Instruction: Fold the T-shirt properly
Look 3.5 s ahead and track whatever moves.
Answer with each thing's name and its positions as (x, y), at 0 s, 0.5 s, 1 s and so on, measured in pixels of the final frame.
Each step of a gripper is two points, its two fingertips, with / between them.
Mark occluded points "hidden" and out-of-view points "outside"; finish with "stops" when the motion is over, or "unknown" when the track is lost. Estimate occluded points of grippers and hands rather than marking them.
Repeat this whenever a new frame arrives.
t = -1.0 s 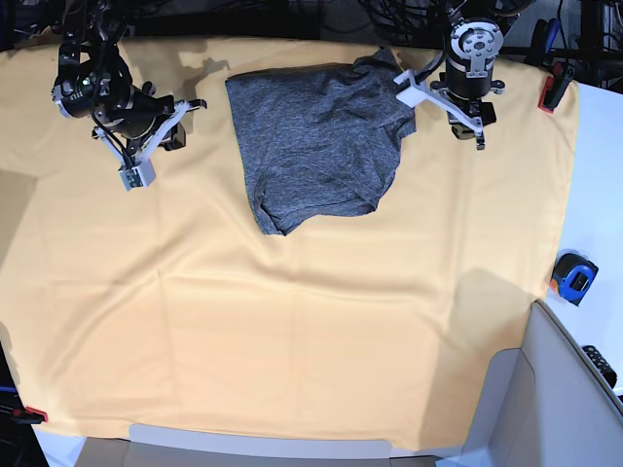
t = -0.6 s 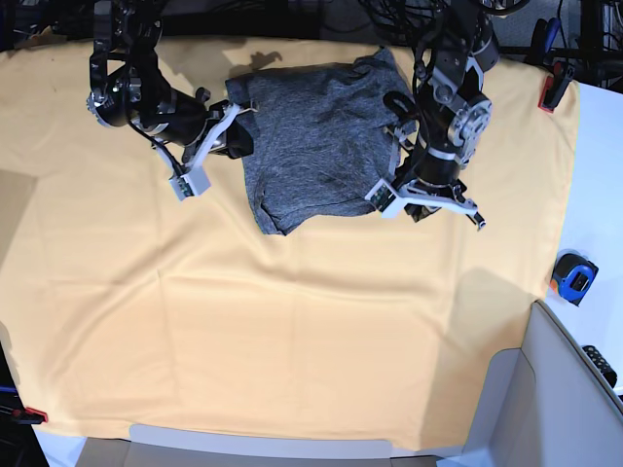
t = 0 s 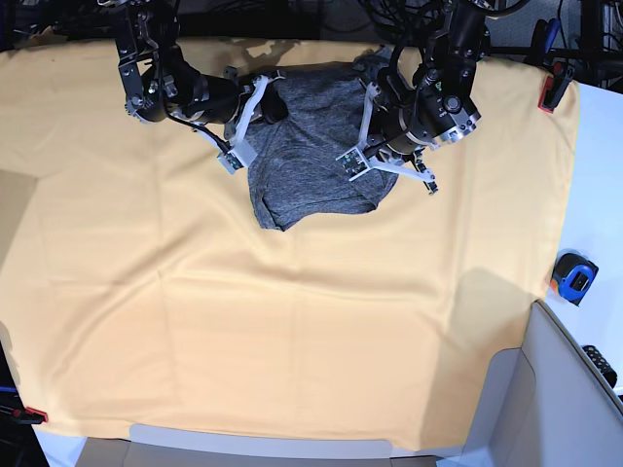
robot's left gripper: (372, 148)/(371, 146) (339, 129)/(338, 128) (378, 164)/(377, 163) (435, 216)/(434, 215) (435, 173)/(434, 172) (520, 53)/(519, 53) outside outside
robot's right gripper: (274, 98)/(274, 98) (281, 98)/(281, 98) (280, 97)/(280, 97) (266, 108)/(266, 109) (191, 148)/(191, 148) (118, 36)/(117, 36) outside outside

